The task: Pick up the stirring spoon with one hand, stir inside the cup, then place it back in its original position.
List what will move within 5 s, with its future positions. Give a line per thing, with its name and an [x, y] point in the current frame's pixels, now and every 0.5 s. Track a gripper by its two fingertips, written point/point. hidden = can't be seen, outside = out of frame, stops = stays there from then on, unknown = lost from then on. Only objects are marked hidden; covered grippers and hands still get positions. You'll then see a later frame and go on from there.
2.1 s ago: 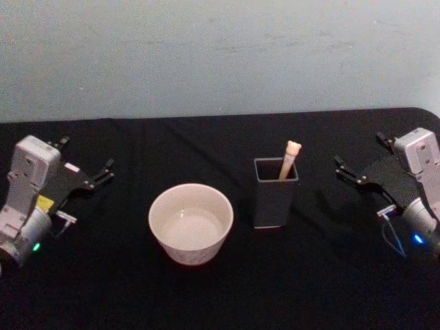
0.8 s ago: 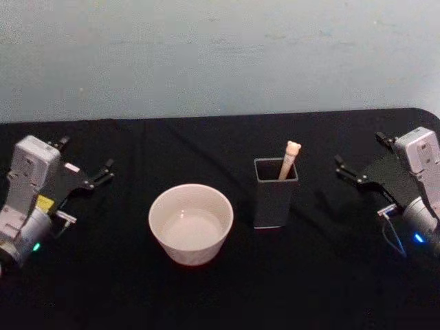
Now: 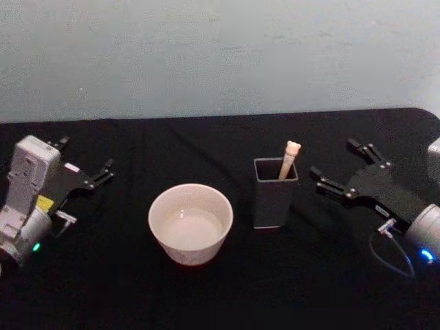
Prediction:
metal spoon with cream handle: [283, 179] [283, 179] [283, 179] [283, 179] [283, 179] [283, 179] [284, 178] [284, 178] [286, 161] [290, 135] [269, 139]
robot's right gripper: [315, 171]/[351, 145] [289, 158]/[322, 137] [282, 155]/[313, 137] [279, 157]/[309, 140] [279, 157]/[309, 140] [283, 154]/[303, 143] [291, 150]/[298, 147] [291, 150]/[298, 147] [292, 143]/[299, 139] [307, 106]/[314, 103] [302, 71]/[309, 68]

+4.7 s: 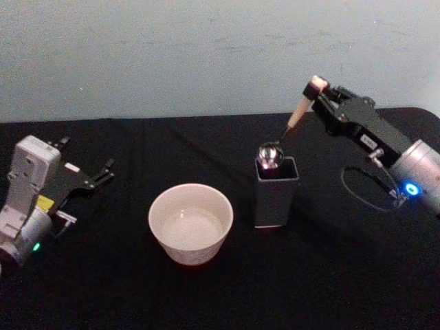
metal spoon with cream handle: [291, 124] [254, 149] [217, 174] [194, 204] [181, 203] [190, 201] [204, 201] [198, 213] [187, 208] [192, 186] [212, 194]
robot's right gripper: [311, 89]/[318, 86] [280, 78]/[287, 75] [220, 135]/[226, 128] [194, 174]/[199, 165] [176, 173]/[182, 166] [189, 148]/[195, 142] [207, 159]/[213, 152] [197, 186]/[203, 178] [178, 180]/[184, 172] [189, 154]/[196, 148] [211, 161]/[217, 155]

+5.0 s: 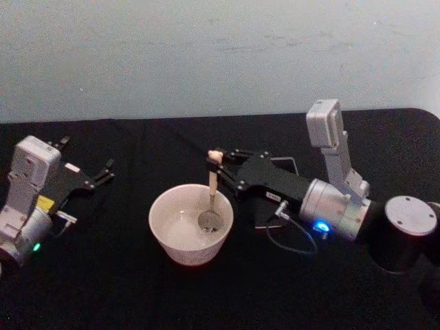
metal spoon with cream handle: [212, 194] [199, 204] [186, 205] [199, 183] [196, 186] [193, 190] [199, 175] [224, 146] [258, 125] [287, 123] [295, 135]
robot's right gripper: [211, 161]/[217, 155] [200, 184]/[206, 176] [182, 170]/[188, 163] [197, 150]/[203, 143] [212, 166]/[218, 159] [194, 169]/[200, 162] [202, 139]/[208, 133] [232, 106]/[240, 101] [272, 85]/[280, 81] [308, 85]/[316, 81] [314, 99]/[322, 96]

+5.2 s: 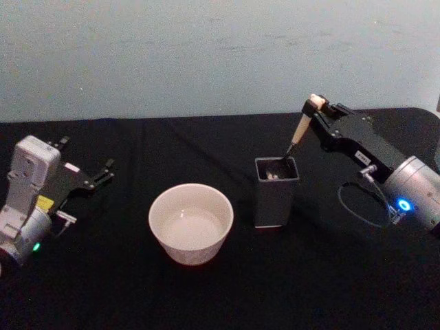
metal spoon with cream handle: [294, 142] [287, 160] [285, 171] [284, 176] stops
robot's right gripper: [310, 105]/[318, 102] [299, 126]/[307, 123] [296, 139]/[303, 136] [294, 144]/[301, 142] [293, 147]/[300, 144] [293, 146]/[301, 144] [285, 148]/[307, 140] [281, 150]/[312, 138] [315, 107]/[356, 97] [335, 144]/[376, 139] [335, 148]/[376, 144]

